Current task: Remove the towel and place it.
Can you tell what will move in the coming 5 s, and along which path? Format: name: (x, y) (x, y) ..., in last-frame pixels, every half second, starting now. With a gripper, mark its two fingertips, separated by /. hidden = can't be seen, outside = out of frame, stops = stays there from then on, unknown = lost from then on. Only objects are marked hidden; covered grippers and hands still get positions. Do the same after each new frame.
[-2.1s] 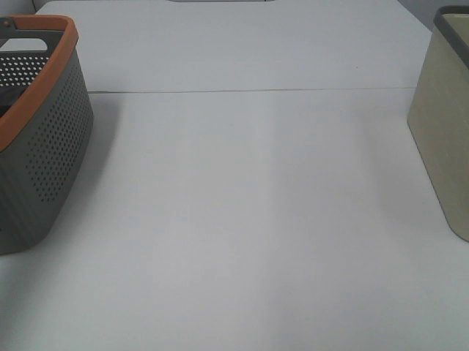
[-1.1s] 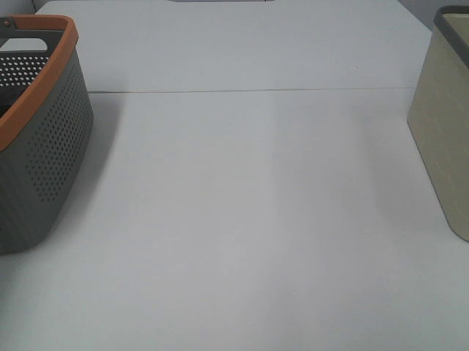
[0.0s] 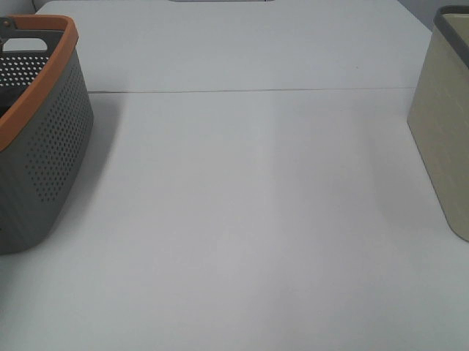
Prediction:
dark grey towel: (10, 99) (9, 95) (11, 82) (9, 85) (15, 69) (78, 47) (202, 66) (279, 91) (313, 103) (309, 102) (301, 99)

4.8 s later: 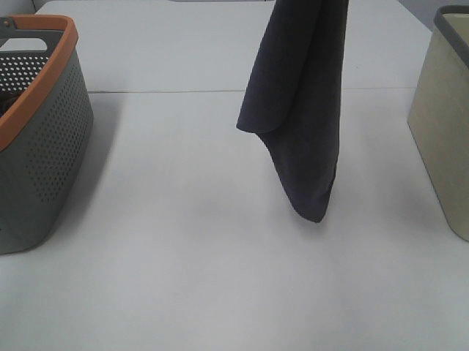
dark grey towel: (300, 99) (303, 100) (306, 102) (303, 93) (295, 86) (299, 94) (310, 101) (321, 95) (308, 99) (301, 102) (297, 102)
right gripper: outside outside outside outside (247, 34)/(249, 25) (258, 74)/(259, 66) (276, 122)/(274, 113) (309, 128)/(306, 118) (335, 142)/(331, 131) (310, 90)/(308, 78) (293, 99)/(291, 89)

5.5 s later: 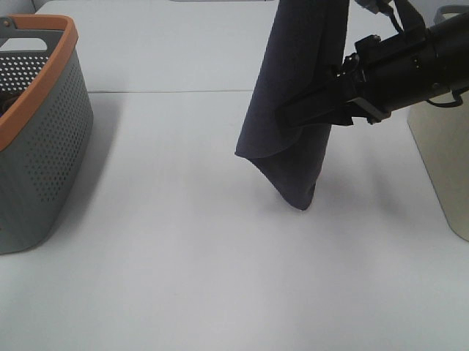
dark grey towel: (297, 102) (301, 106) (317, 107) (333, 103) (324, 93) (303, 72) (283, 51) (271, 67) (262, 97) (257, 125) (263, 152)
left gripper: outside outside outside outside outside outside outside outside (182, 127)/(187, 129) (173, 145)/(178, 147) (171, 184)/(176, 185)
right gripper: (280, 121)/(278, 111) (288, 131)/(287, 121) (335, 140)/(333, 131) (416, 109)/(412, 101) (446, 64)/(443, 57) outside outside outside (341, 103)/(345, 105) (344, 124)/(349, 126) (356, 171)/(361, 172)

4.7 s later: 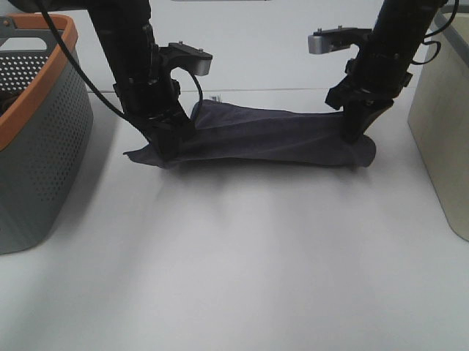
dark grey towel: (256, 137) (268, 164) (270, 184) (267, 188) (265, 192) stops
left gripper: (166, 159)/(171, 161) (174, 205)/(179, 206) (172, 242)/(177, 243) (160, 229)/(180, 239) (147, 216)/(183, 235) (142, 144)/(188, 168) (72, 44)/(129, 60) outside outside outside outside
right gripper: (347, 140)/(353, 142) (363, 195)/(369, 196) (375, 206)/(381, 207) (375, 185)/(399, 182) (374, 164)/(418, 158) (386, 101)/(453, 100) (429, 31)/(468, 33) outside outside outside outside

